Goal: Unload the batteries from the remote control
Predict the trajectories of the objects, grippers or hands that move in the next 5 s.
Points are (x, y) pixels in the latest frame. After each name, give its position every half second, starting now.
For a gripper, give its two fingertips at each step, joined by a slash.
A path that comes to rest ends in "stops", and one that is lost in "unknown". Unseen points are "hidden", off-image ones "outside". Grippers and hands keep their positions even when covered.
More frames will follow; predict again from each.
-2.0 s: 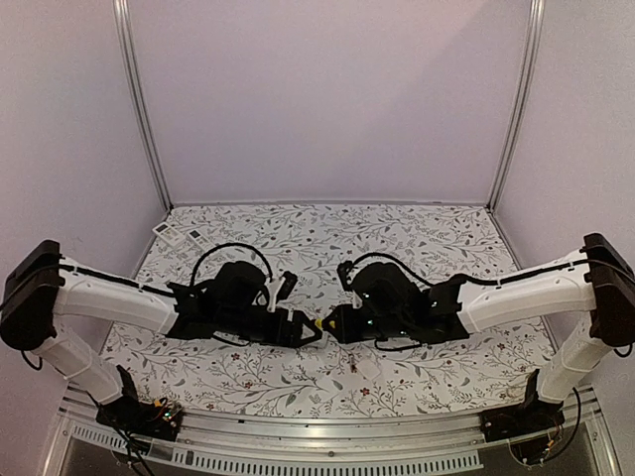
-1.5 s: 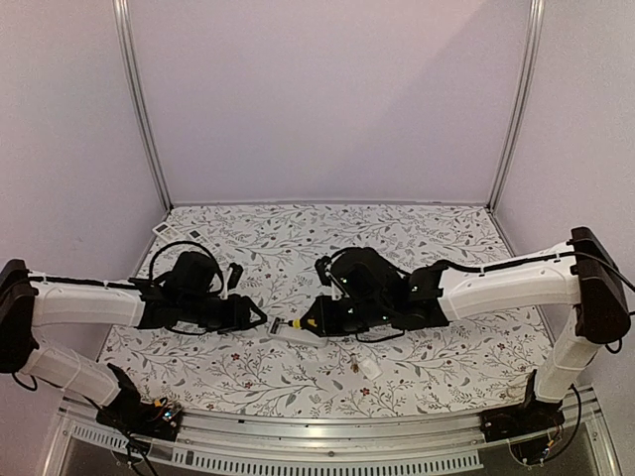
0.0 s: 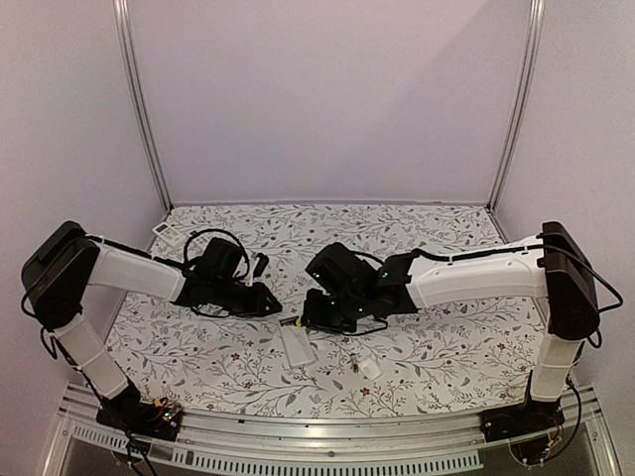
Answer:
yellow-handled screwdriver: (307, 321) (306, 324) (305, 327) (305, 330) (307, 332) (310, 333) (307, 341) (311, 340) (316, 332) (319, 325) (319, 324)
wide white remote control: (296, 343) (300, 339) (305, 336) (309, 332) (305, 329) (303, 328) (303, 326) (303, 325) (305, 325) stops
small black battery: (288, 322) (287, 325) (286, 328) (284, 331) (282, 336) (282, 336) (283, 335) (283, 334) stops
robot's left gripper: (275, 309)/(280, 308) (281, 312)/(286, 312) (280, 325)/(284, 325) (277, 332)/(282, 331) (273, 342)/(277, 341) (278, 342)/(279, 341) (278, 342)/(279, 341) (277, 340)/(278, 339) (277, 338)/(278, 337) stops
robot's right gripper: (304, 320)/(310, 321) (311, 320)/(317, 321) (308, 322)/(314, 323) (302, 330)/(308, 332) (304, 335)/(309, 336) (307, 336)/(312, 337) (311, 338)/(315, 340) (317, 334)/(322, 336) (322, 328)/(327, 328) (319, 326)/(324, 326) (317, 324)/(321, 325)

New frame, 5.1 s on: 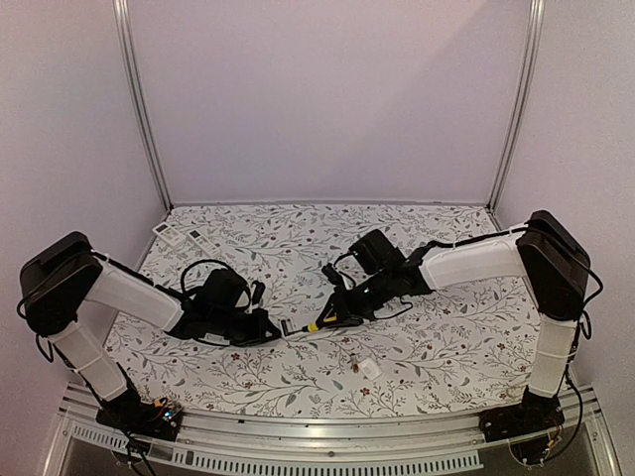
wide white remote control: (310, 325) (312, 326) (315, 328) (318, 330) (319, 331) (320, 331) (321, 331) (321, 331) (321, 331) (315, 330) (304, 336)
small black battery: (284, 328) (286, 327) (290, 326) (292, 327) (294, 327) (295, 327) (296, 327) (297, 326) (296, 326) (290, 327) (283, 340)
robot's left gripper: (277, 334)/(279, 334) (280, 333)/(281, 332) (281, 332)/(282, 332) (267, 334)/(275, 332) (271, 327)/(281, 325) (282, 324)/(287, 323) (285, 326)/(289, 325) (289, 325)/(291, 324) (290, 324)/(292, 324) (290, 324)/(292, 324) (258, 311)/(272, 307)

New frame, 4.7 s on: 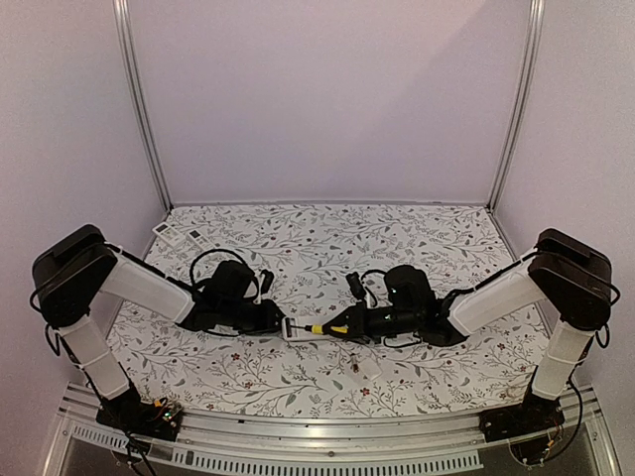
yellow-handled screwdriver: (324, 329) (322, 331) (325, 339) (320, 342) (319, 344) (321, 348) (319, 348) (312, 343) (305, 336) stops
wide white remote control: (313, 329) (303, 337) stops
small black battery: (288, 327) (282, 344) (283, 346) (284, 347) (284, 346) (284, 346) (282, 344) (279, 339) stops
robot's left gripper: (284, 324)/(289, 322) (262, 313)/(278, 308) (287, 307)/(301, 307) (294, 322)/(304, 325) (305, 327)/(310, 329) (308, 326)/(312, 327) (310, 326)/(314, 328) (315, 329)/(318, 330) stops
robot's right gripper: (324, 330)/(327, 332) (322, 332)/(324, 333) (325, 340)/(329, 341) (319, 344)/(323, 345) (317, 346)/(321, 347) (319, 351)/(322, 352) (317, 350)/(320, 351) (308, 342)/(311, 343) (305, 339)/(307, 341) (312, 337)/(316, 337) (309, 340)/(314, 339)

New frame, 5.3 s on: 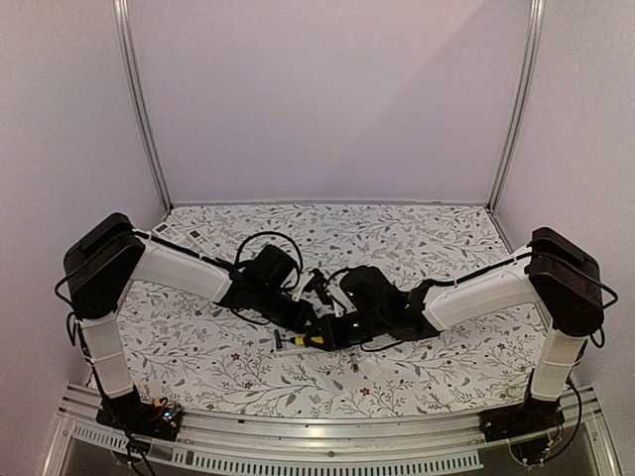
yellow-handled screwdriver: (308, 340) (304, 348) (301, 351) (316, 333) (345, 325) (371, 339) (378, 349) (372, 352) stops
wide white remote control: (304, 341) (298, 347) (294, 353) stops
small black battery: (278, 340) (274, 349) (257, 368) (244, 389) (245, 396) stops
robot's left gripper: (315, 329)/(318, 330) (315, 330)/(318, 331) (312, 334)/(315, 335) (302, 330)/(314, 333) (250, 265)/(272, 263) (202, 269)/(224, 261) (190, 270)/(212, 260) (184, 252)/(203, 241) (190, 252)/(209, 242) (200, 247)/(220, 240) (202, 249)/(212, 247)
robot's right gripper: (304, 343)/(309, 342) (303, 348)/(307, 348) (297, 354)/(301, 353) (312, 342)/(316, 342) (384, 316)/(389, 317) (394, 326)/(399, 327) (384, 323)/(415, 328) (384, 304)/(418, 311) (371, 297)/(406, 302) (368, 304)/(399, 307) (368, 305)/(398, 307)

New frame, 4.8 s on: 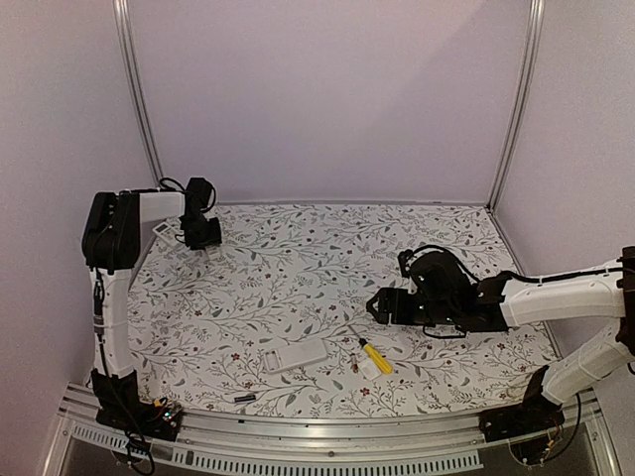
slim white remote control: (202, 242) (203, 243) (237, 210) (276, 219) (283, 223) (289, 230) (306, 264) (322, 298) (321, 302) (320, 305) (307, 283)
white battery cover: hidden hidden hidden hidden hidden hidden hidden (331, 315) (331, 318) (331, 320) (325, 299)
robot's left gripper: (203, 247)/(217, 244) (202, 249)/(211, 245) (241, 220)/(245, 215) (279, 234)/(279, 233) (285, 238)/(284, 237) (288, 243)/(288, 244) (260, 244)/(275, 235) (283, 273)/(306, 264) (294, 281)/(309, 273) (304, 286)/(309, 284) (283, 264)/(285, 261)
robot's right gripper: (368, 305)/(398, 307) (368, 299)/(397, 301) (331, 270)/(353, 268) (274, 289)/(289, 278) (272, 279)/(278, 272) (272, 279)/(276, 275) (310, 312)/(320, 307) (325, 336)/(337, 327) (322, 341)/(333, 331) (324, 342)/(337, 332) (344, 297)/(370, 301)

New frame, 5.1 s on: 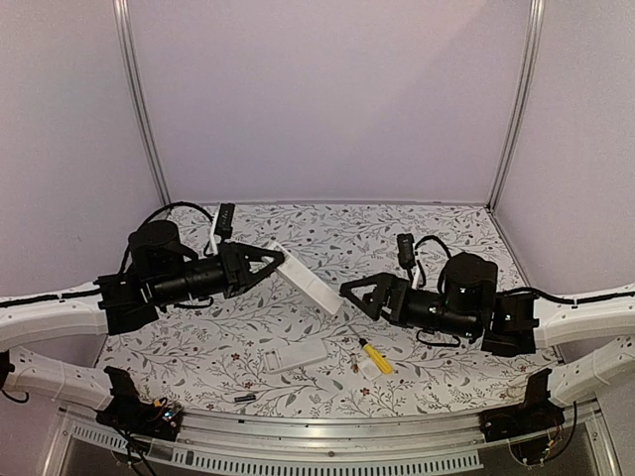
slim white remote control: (305, 278) (301, 271) (301, 271) (302, 271) (303, 274) (308, 282) (304, 279) (304, 279) (304, 277) (293, 287) (283, 297)
white battery cover: (323, 295) (320, 287) (320, 287) (322, 288) (323, 289) (328, 298) (328, 299) (328, 298) (328, 296) (339, 295) (351, 295)
robot's left gripper: (280, 260)/(282, 257) (276, 255)/(277, 252) (277, 256)/(278, 254) (274, 252)/(275, 249) (278, 254)/(279, 251) (280, 261)/(280, 258) (276, 261)/(277, 258) (278, 261)/(279, 258) (278, 259)/(279, 256) (275, 266)/(277, 263) (252, 293)/(254, 289)
robot's right gripper: (341, 289)/(362, 298) (317, 294)/(321, 299) (328, 296)/(330, 301) (327, 294)/(336, 306) (319, 286)/(323, 292) (327, 296)/(329, 301) (334, 306)/(338, 314) (336, 306)/(339, 312) (335, 303)/(336, 306) (337, 303)/(337, 303) (360, 292)/(360, 292)

